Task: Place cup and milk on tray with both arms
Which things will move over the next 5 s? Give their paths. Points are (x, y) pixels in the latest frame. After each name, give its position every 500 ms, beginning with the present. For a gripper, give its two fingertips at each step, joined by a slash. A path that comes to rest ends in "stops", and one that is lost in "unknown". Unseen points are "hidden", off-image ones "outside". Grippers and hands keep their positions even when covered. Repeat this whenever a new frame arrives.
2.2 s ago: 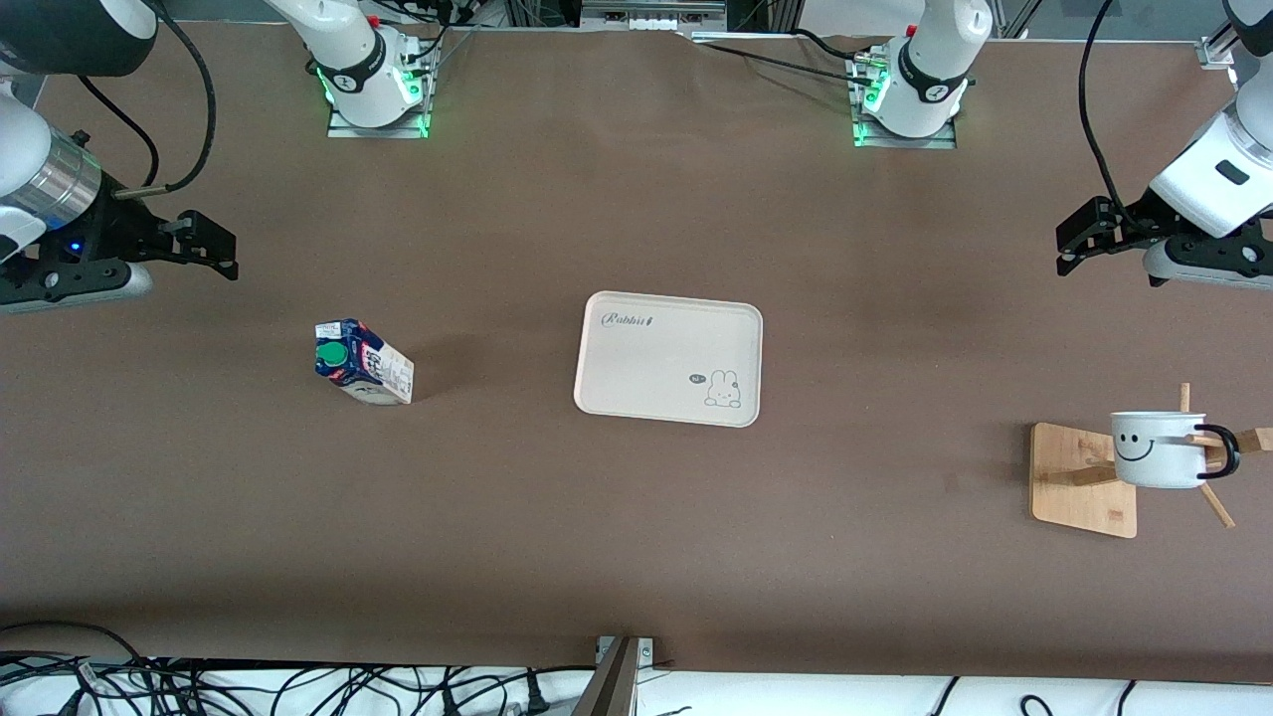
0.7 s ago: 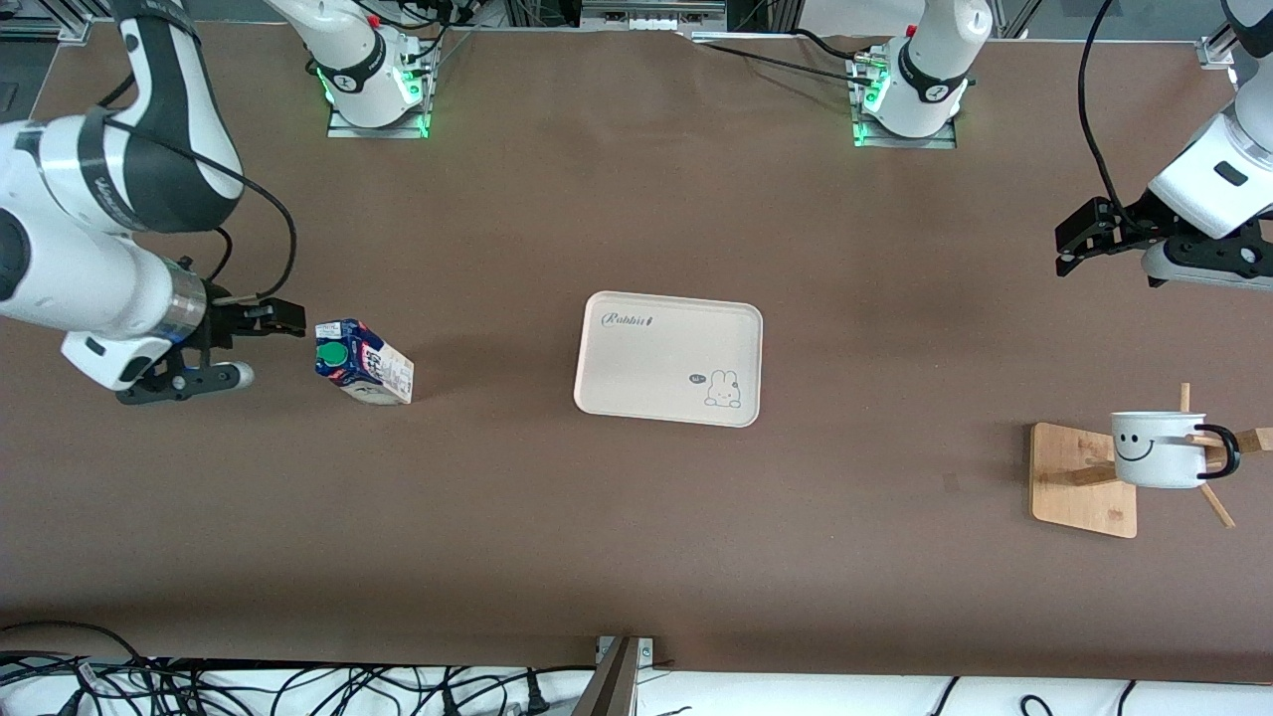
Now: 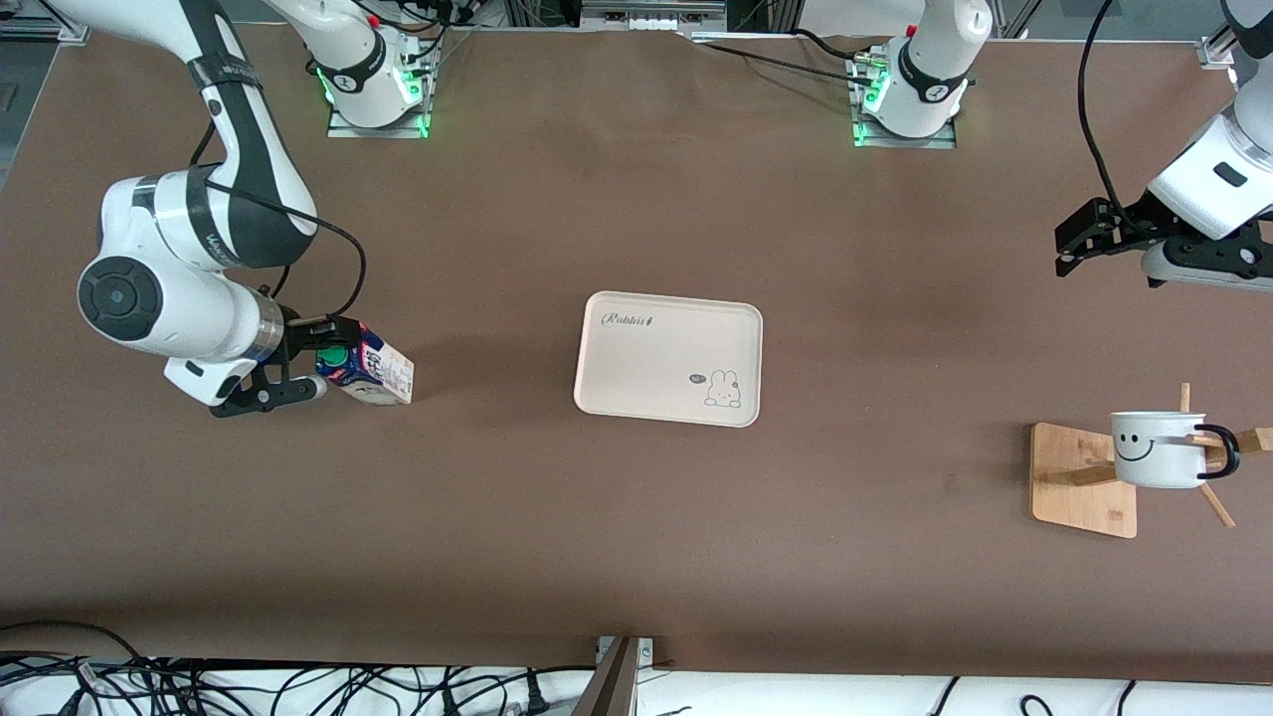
blue and white milk carton: (364, 362) (364, 362) (364, 362) (364, 362) (401, 361) (515, 341) (608, 325) stops
robot's left gripper: (1060, 270)/(1144, 281) (1060, 270)/(1144, 281) (1060, 270)/(1144, 281) (1060, 271)/(1144, 281) (1060, 271)/(1144, 281) (1060, 271)/(1144, 281) (1060, 271)/(1144, 281) (1060, 270)/(1144, 281) (1058, 277)/(1143, 288) (1058, 315)/(1139, 324) (1079, 346)/(1156, 344)
robot's right gripper: (290, 352)/(350, 340) (298, 351)/(357, 339) (316, 349)/(357, 341) (323, 350)/(355, 344) (346, 348)/(379, 343) (487, 309)/(519, 307) (594, 299)/(625, 299) (591, 311)/(622, 311) (580, 314)/(634, 314) (523, 314)/(589, 316) (300, 295)/(373, 289)

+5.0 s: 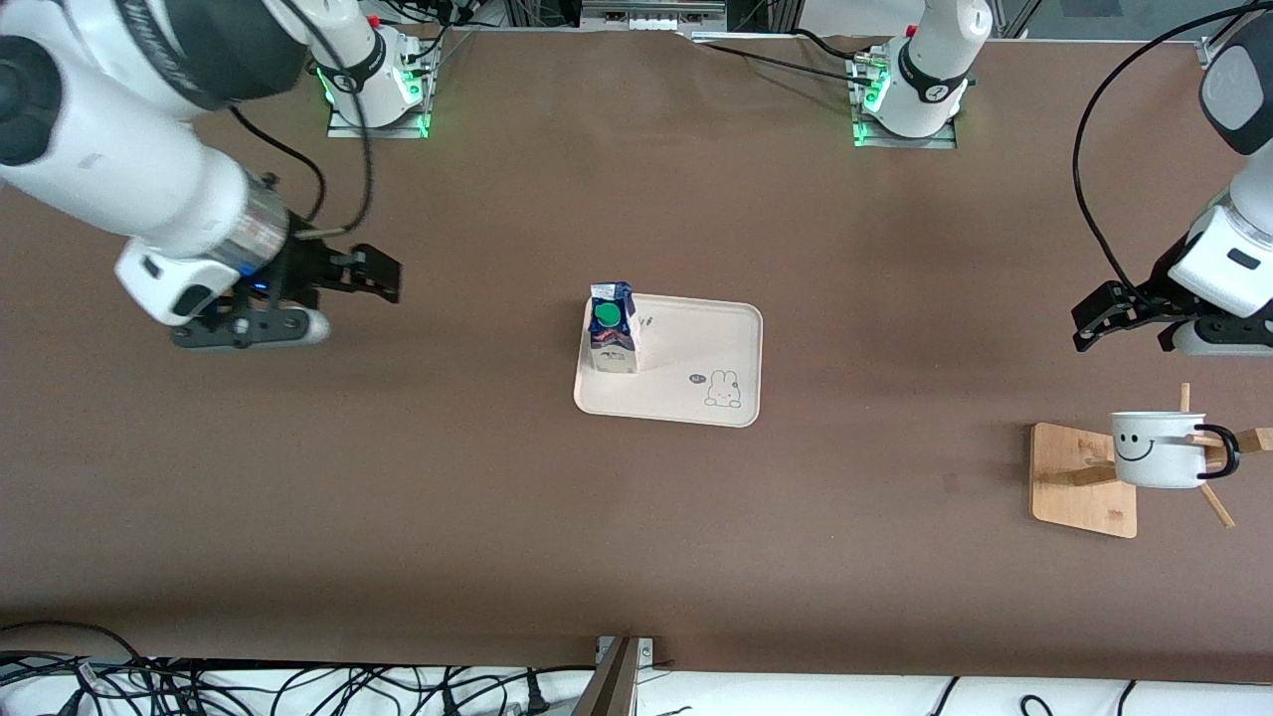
white smiley cup: (1166, 450) (1166, 450) (1166, 450) (1167, 459) (1167, 462) (1166, 457) (1166, 448) (1150, 431) (1095, 415) (1040, 399) (951, 366)
robot's left gripper: (1079, 345)/(1157, 345) (1104, 379)/(1159, 360) (1102, 427)/(1141, 403) (1108, 447)/(1137, 425) (1119, 453)/(1129, 444) (1123, 445)/(1139, 433) (1127, 428)/(1132, 426) (1127, 420)/(1131, 418) (1093, 409)/(1098, 407) (1010, 373)/(1015, 373) (927, 329)/(932, 330)
robot's right gripper: (316, 299)/(389, 294) (209, 252)/(280, 242) (174, 258)/(248, 250) (181, 263)/(256, 254) (167, 267)/(243, 259) (163, 272)/(240, 265) (156, 277)/(234, 270) stops

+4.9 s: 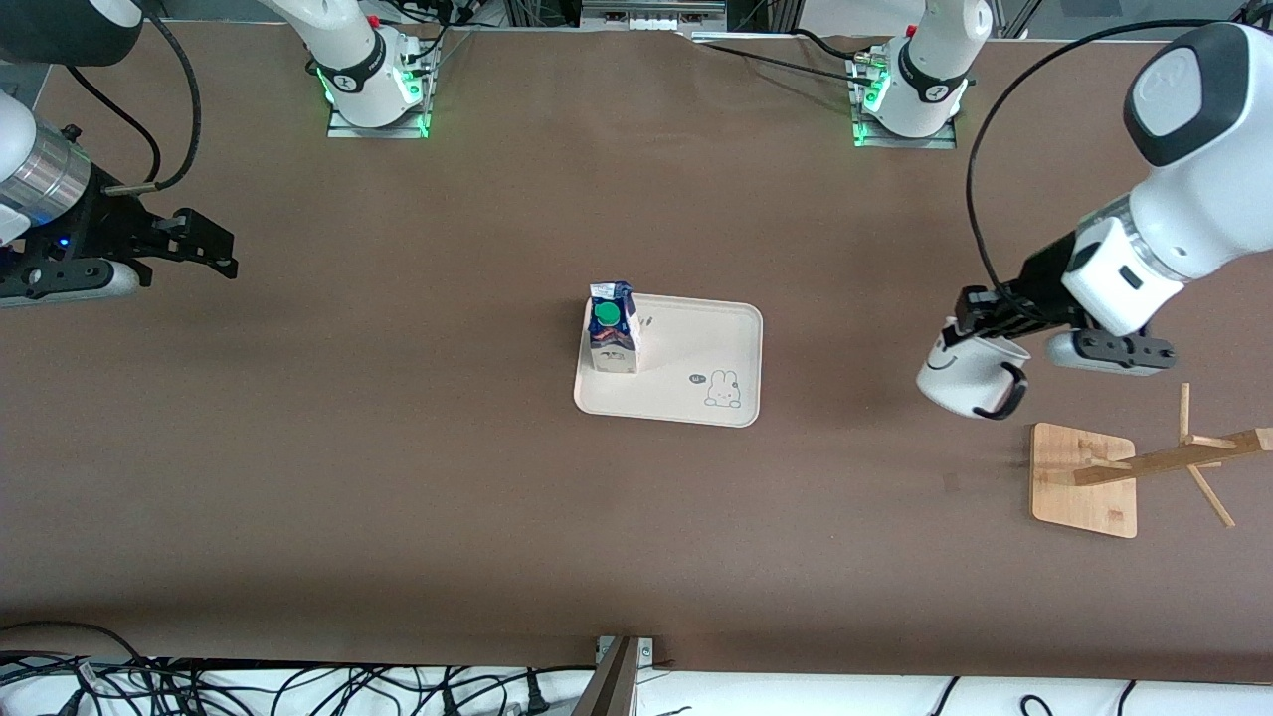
white smiley cup: (971, 374) (871, 342) hidden hidden hidden hidden (736, 336) stops
robot's left gripper: (948, 341)/(954, 341) (869, 302)/(875, 304) (754, 301)/(759, 301) (705, 323)/(710, 322) (700, 321)/(711, 321) (689, 332)/(737, 328) (778, 292)/(846, 296) (975, 298)/(1054, 303) (1048, 263)/(1129, 263) (1038, 261)/(1115, 262) (1033, 260)/(1112, 262)

